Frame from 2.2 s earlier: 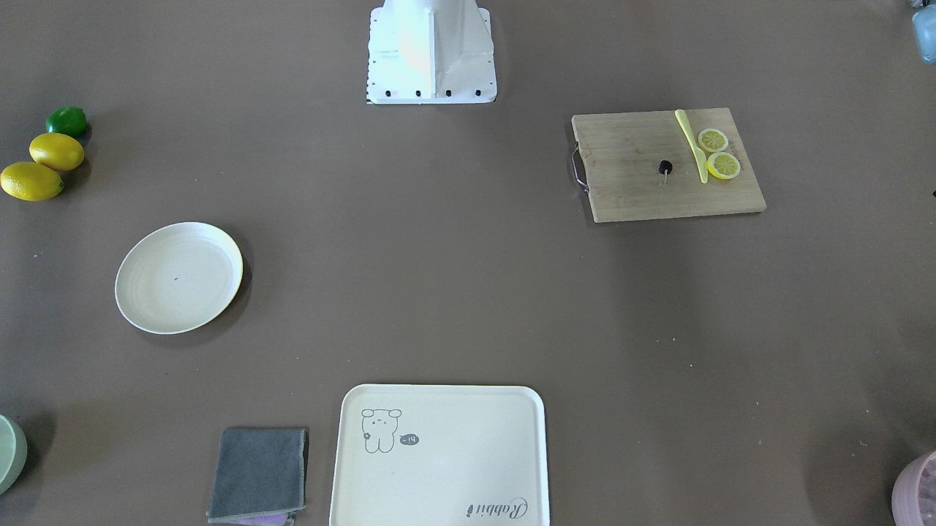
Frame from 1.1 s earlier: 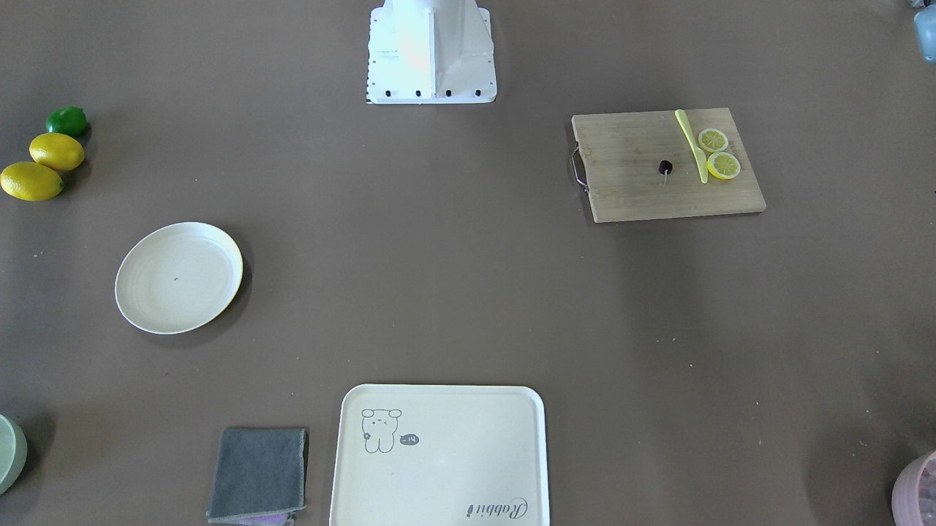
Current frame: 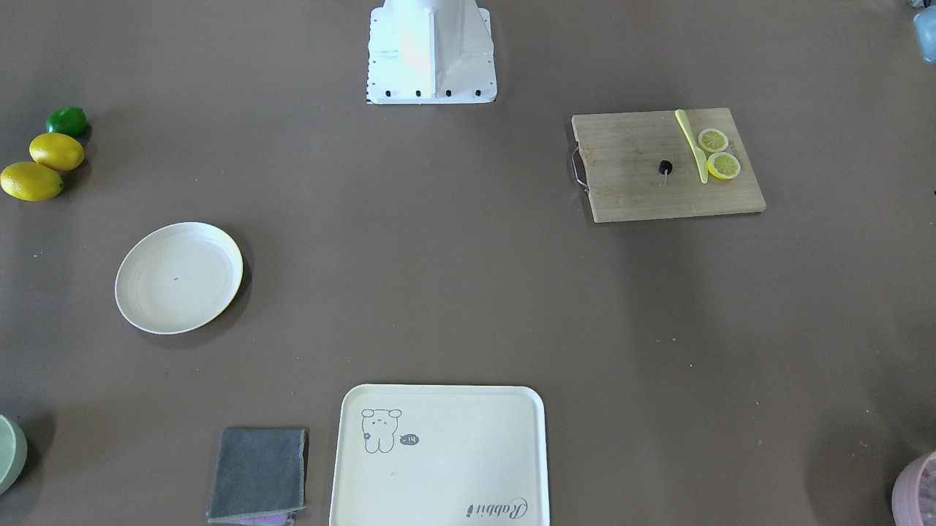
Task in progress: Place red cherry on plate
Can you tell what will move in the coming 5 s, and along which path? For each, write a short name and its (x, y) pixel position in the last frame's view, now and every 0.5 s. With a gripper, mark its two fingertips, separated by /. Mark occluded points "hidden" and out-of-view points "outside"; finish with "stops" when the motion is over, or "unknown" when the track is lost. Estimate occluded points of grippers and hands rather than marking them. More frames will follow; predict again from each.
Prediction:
round white plate: (178, 278) (178, 278) (178, 278) (178, 278) (178, 278) (178, 278) (182, 278) (187, 279) (192, 279) (269, 270) (361, 259)
robot's left gripper: outside outside outside outside/(924, 214) outside/(909, 228) stops
robot's right gripper: outside outside outside outside outside (108, 275)/(53, 291) (150, 275)/(99, 290) (150, 286)/(122, 294) (134, 292)/(132, 293) (172, 298)/(170, 299) (312, 283)/(310, 284)

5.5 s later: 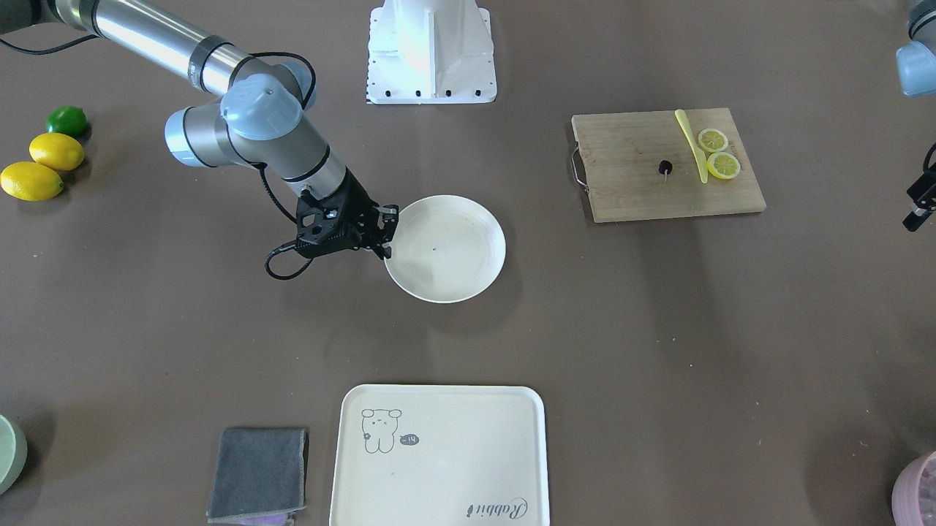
robot's left gripper: outside/(910, 229) outside/(911, 228) outside/(911, 232) (895, 233)/(842, 223) (777, 204)/(728, 193) (711, 188)/(665, 177) (699, 182)/(656, 173) (686, 180)/(651, 171) (678, 181)/(657, 176) (672, 182)/(662, 179) (667, 180)/(666, 180)
robot's right gripper: (388, 257)/(386, 257) (394, 250)/(392, 250) (390, 256)/(371, 261) (374, 240)/(321, 248) (312, 254)/(257, 258) (258, 272)/(201, 277) (245, 277)/(187, 281) (241, 278)/(184, 282) (240, 278)/(182, 281) stops

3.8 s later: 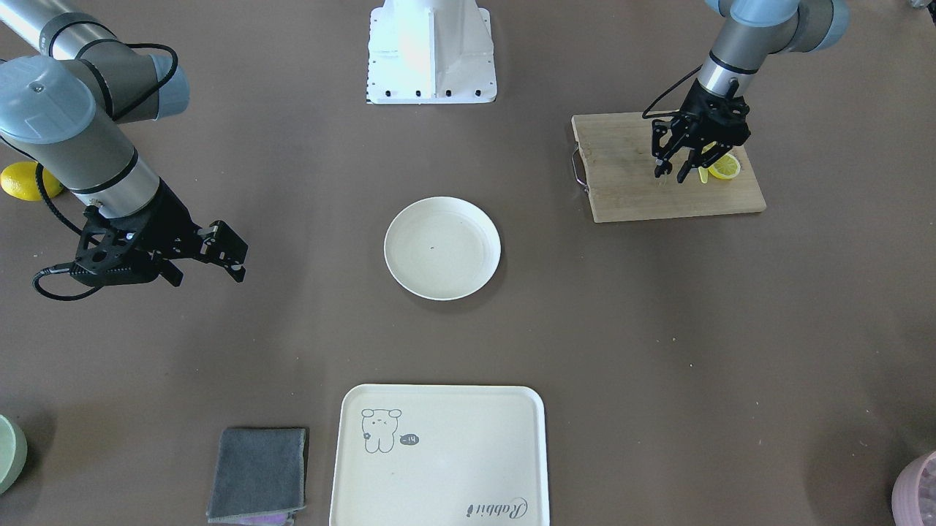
dark red cherry: (665, 168) (665, 168) (665, 168) (652, 172) (604, 184) (556, 197) (515, 210) (480, 222) (449, 232) stops
robot's left gripper: (678, 181)/(657, 175) (675, 182)/(659, 178) (667, 180)/(666, 180) (669, 174)/(668, 174) (643, 186)/(642, 185) (549, 204)/(547, 204) (469, 211)/(468, 211) (446, 222)/(445, 222) (455, 233)/(441, 229) (498, 239)/(445, 225) (664, 265)/(605, 244)
robot's right gripper: (240, 278)/(183, 281) (238, 278)/(180, 282) (235, 280)/(177, 283) (229, 280)/(171, 283) (192, 280)/(134, 285) (128, 287)/(67, 293) (86, 289)/(24, 295) (72, 291)/(8, 297) (70, 290)/(7, 296) (34, 283)/outside outside

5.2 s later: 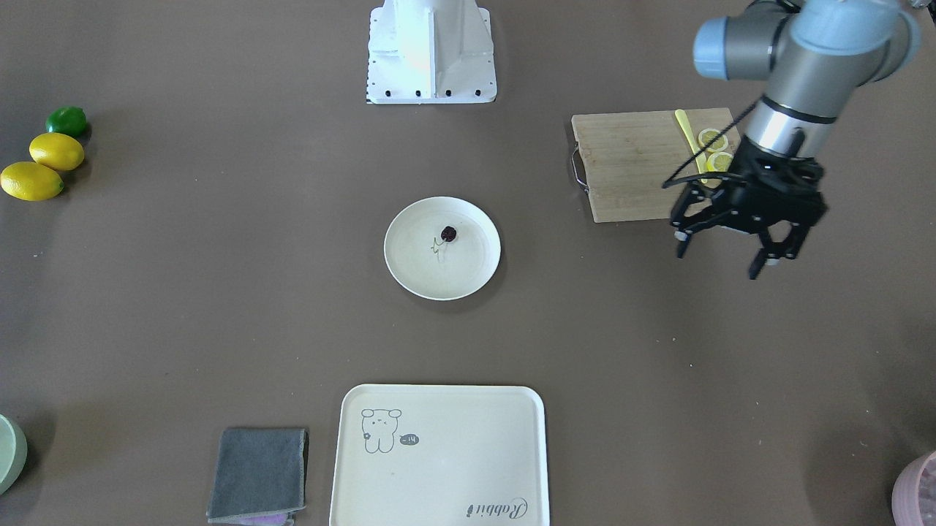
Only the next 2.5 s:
robot's left gripper: (745, 275)/(680, 255) (921, 275)/(850, 269) outside outside stops

